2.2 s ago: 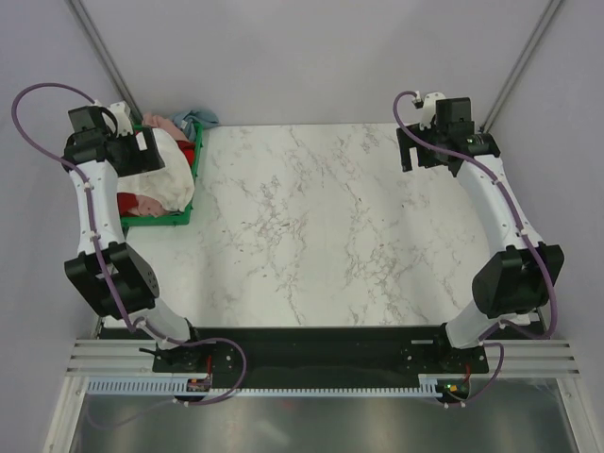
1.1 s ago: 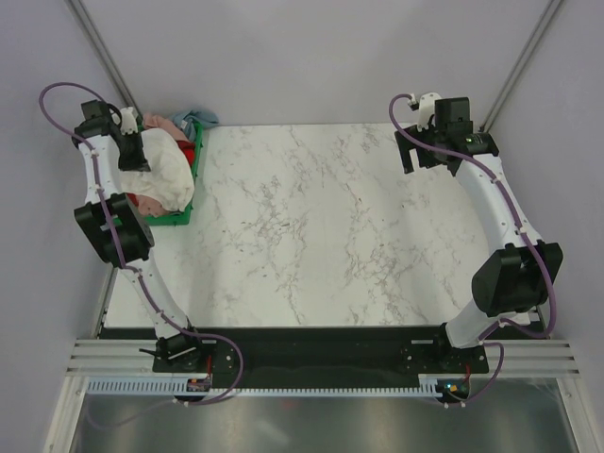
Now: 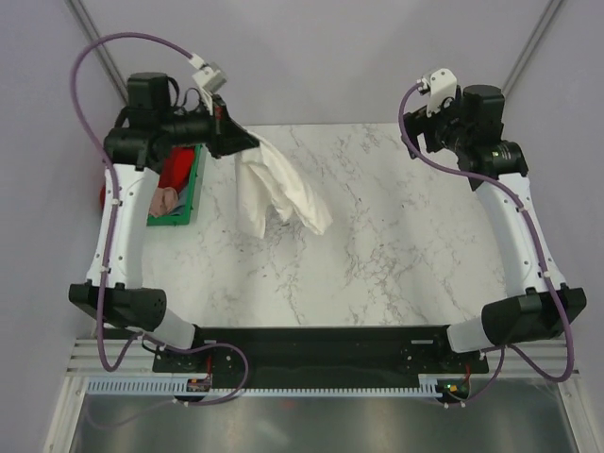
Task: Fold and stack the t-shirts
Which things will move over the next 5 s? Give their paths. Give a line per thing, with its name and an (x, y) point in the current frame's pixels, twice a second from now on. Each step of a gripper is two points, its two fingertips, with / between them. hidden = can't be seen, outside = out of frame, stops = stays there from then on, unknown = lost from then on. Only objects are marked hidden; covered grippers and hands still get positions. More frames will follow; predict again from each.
white t-shirt with black print: (276, 189) (306, 227) (319, 240) (319, 241) (319, 241) (319, 241) (319, 240) (310, 223) (304, 207) (327, 227) (327, 227)
robot's left gripper: (258, 141)/(258, 141) (327, 203)/(328, 203) (265, 164)/(284, 172) (200, 227)/(212, 226) (190, 228)/(201, 226) (192, 228)/(204, 225) (194, 226)/(205, 224) (200, 217)/(209, 214) (227, 204)/(236, 204) (271, 247)/(276, 250) (270, 256)/(276, 258)
robot's right gripper: (403, 137)/(431, 119) (407, 171)/(434, 150) (358, 195)/(371, 171) (303, 227)/(303, 215) (293, 248)/(291, 234) (295, 245)/(294, 235) (293, 237)/(293, 237) (280, 127)/(280, 127) (368, 138)/(368, 138) (391, 174)/(391, 174) (389, 176)/(389, 176)

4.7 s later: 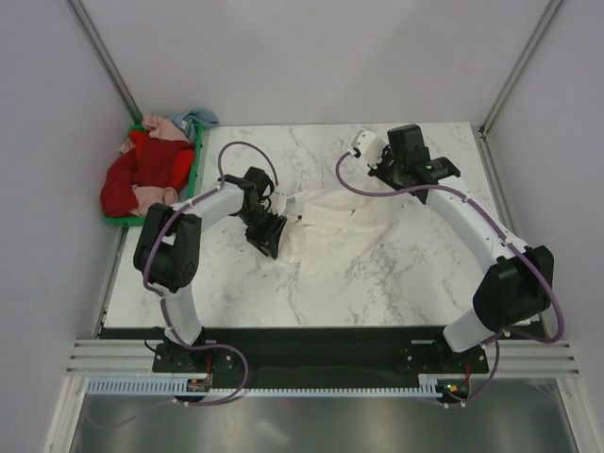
white t-shirt with black print: (327, 227) (327, 227) (327, 226) (348, 220) (361, 233) (361, 234) (354, 228) (341, 213) (344, 229) (340, 229) (338, 229)
robot's left gripper: (270, 254)/(277, 257) (272, 257)/(272, 257) (265, 240)/(265, 240) (232, 182)/(232, 182) (267, 230)/(274, 238) (282, 230)/(290, 236) (290, 223)/(290, 223) (247, 169)/(247, 169) (258, 186)/(258, 186) (245, 159)/(260, 168) (238, 209)/(250, 216)
robot's right gripper: (391, 174)/(391, 174) (389, 175)/(389, 175) (398, 169)/(398, 169) (421, 150)/(421, 150) (408, 175)/(408, 175) (406, 176)/(406, 176) (404, 173)/(404, 173) (419, 157)/(419, 157) (421, 180)/(421, 180) (420, 173)/(439, 161) (376, 243)/(377, 228)

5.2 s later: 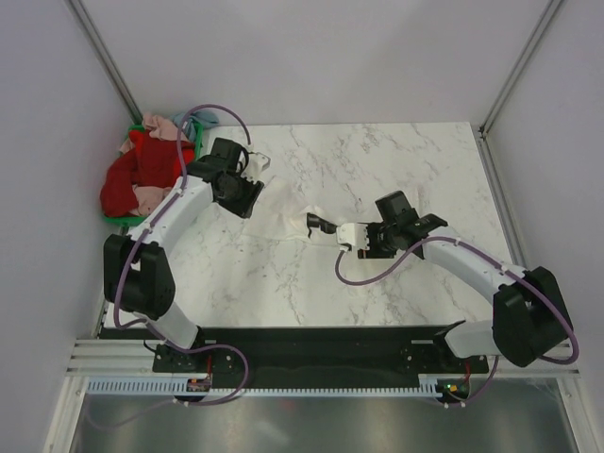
robot's left gripper: (239, 208)/(250, 215) (239, 210)/(250, 216) (239, 210)/(250, 216) (239, 210)/(250, 216) (239, 211)/(250, 218) (239, 211)/(250, 218) (240, 213)/(251, 219) (245, 204)/(256, 211) (254, 188)/(262, 192) (256, 195)/(264, 198) (257, 198)/(266, 201)
robot's right gripper: (371, 251)/(370, 239) (371, 261)/(369, 248) (371, 267)/(370, 256) (372, 271)/(371, 261) (369, 265)/(369, 255) (368, 263)/(368, 258) (367, 216)/(367, 216) (392, 171)/(392, 171) stops

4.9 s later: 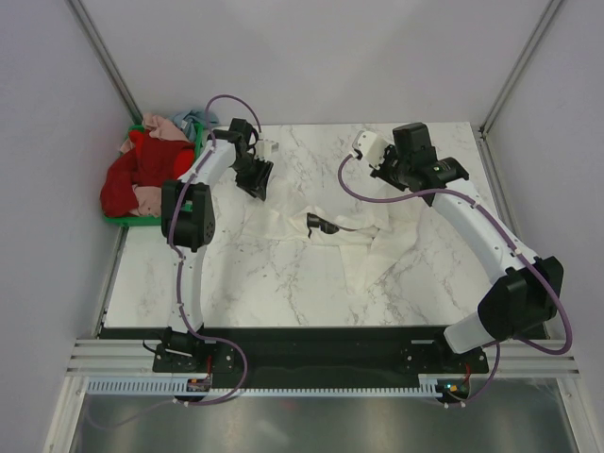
white t-shirt with black print: (342, 226) (342, 226) (341, 226) (340, 224) (339, 216) (340, 212) (341, 207) (339, 226) (335, 253) (334, 233) (332, 213)
robot's left gripper: (257, 197)/(265, 199) (260, 201)/(263, 202) (261, 200)/(261, 200) (250, 167)/(250, 167) (221, 143)/(221, 143) (189, 130)/(189, 130) (143, 145)/(143, 145) (110, 127)/(110, 127) (220, 140)/(220, 140) (248, 154)/(248, 154) (240, 133)/(240, 133)
robot's right gripper: (392, 172)/(392, 172) (392, 171)/(392, 171) (390, 172)/(390, 172) (395, 164)/(395, 164) (419, 121)/(419, 121) (466, 99)/(466, 99) (543, 102)/(543, 102) outside (471, 117)/(471, 117) (430, 130)/(430, 130) (426, 95)/(426, 95)

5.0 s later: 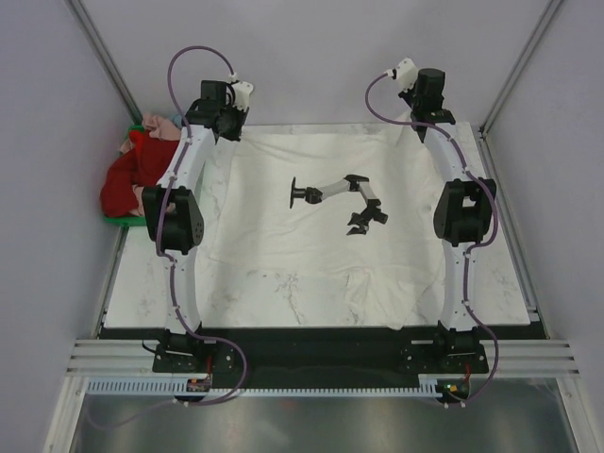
white t-shirt with black print: (332, 213) (332, 215) (332, 215) (332, 219) (332, 223) (332, 228) stops
robot's left gripper: (240, 133)/(240, 133) (243, 131)/(243, 131) (240, 143)/(240, 143) (234, 150)/(234, 150) (233, 160)/(233, 160) (230, 177)/(230, 177) (223, 155)/(230, 158) (222, 164)/(239, 170) (224, 163)/(242, 168) (222, 170)/(238, 173) (225, 168)/(235, 170)
robot's right gripper: (426, 95)/(426, 95) (417, 122)/(417, 122) (429, 112)/(429, 112) (427, 136)/(427, 136) (431, 148)/(431, 148) (421, 179)/(421, 179) (418, 158)/(425, 153) (433, 166)/(444, 163) (432, 170)/(442, 168) (429, 173)/(435, 172) (428, 172)/(429, 172)

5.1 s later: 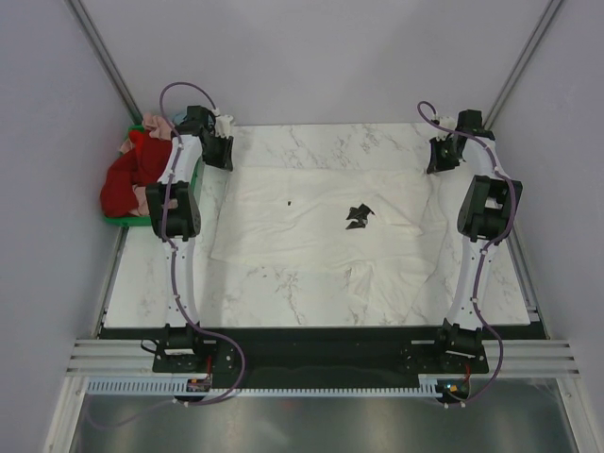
white t-shirt with black print: (332, 228) (332, 228) (332, 228) (332, 228) (332, 228) (332, 214) (338, 162) (350, 188) (345, 236) (338, 244) (338, 237)
robot's left gripper: (228, 168)/(233, 169) (232, 165)/(232, 165) (222, 158)/(235, 161) (230, 166)/(236, 167) (244, 168)/(245, 168) (236, 159)/(236, 159) (193, 114)/(193, 114) (173, 142)/(173, 142) (200, 158)/(200, 158) (225, 191)/(225, 191) (223, 180)/(223, 180)
robot's right gripper: (428, 172)/(428, 172) (427, 170)/(427, 170) (427, 170)/(427, 170) (428, 172)/(428, 172) (428, 172)/(428, 172) (437, 154)/(437, 154) (471, 100)/(471, 100) (515, 114)/(515, 114) (470, 141)/(470, 141) (437, 185)/(437, 185) (437, 163)/(437, 163)

